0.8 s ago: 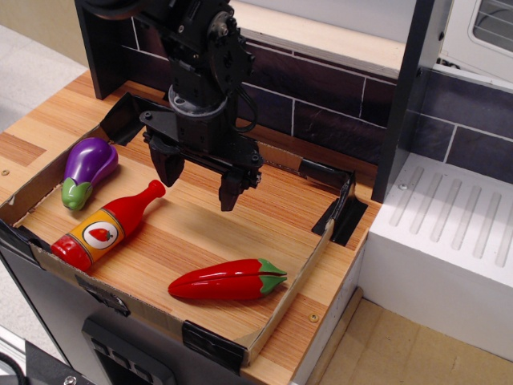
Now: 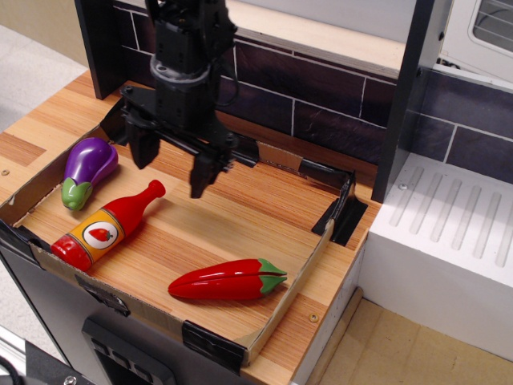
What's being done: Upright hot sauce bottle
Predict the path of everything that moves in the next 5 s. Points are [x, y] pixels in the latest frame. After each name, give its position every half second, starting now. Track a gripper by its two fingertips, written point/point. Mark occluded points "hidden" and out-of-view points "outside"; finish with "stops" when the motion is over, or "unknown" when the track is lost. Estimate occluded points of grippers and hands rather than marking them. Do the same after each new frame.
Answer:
red hot sauce bottle: [107, 226] [107, 226] [107, 226] [109, 229] [116, 233] [130, 229] [146, 221] [158, 200] [183, 181] [196, 165] [202, 146]
black robot gripper: [141, 168]/[196, 197] [138, 173]/[185, 205] [131, 185]/[172, 217] [133, 199]/[164, 225] [144, 209]/[164, 224] [158, 202]/[175, 213] [170, 192]/[189, 201] [178, 170]/[198, 179] [196, 147]/[217, 154] [205, 127]/[226, 135] [207, 98]/[227, 106]

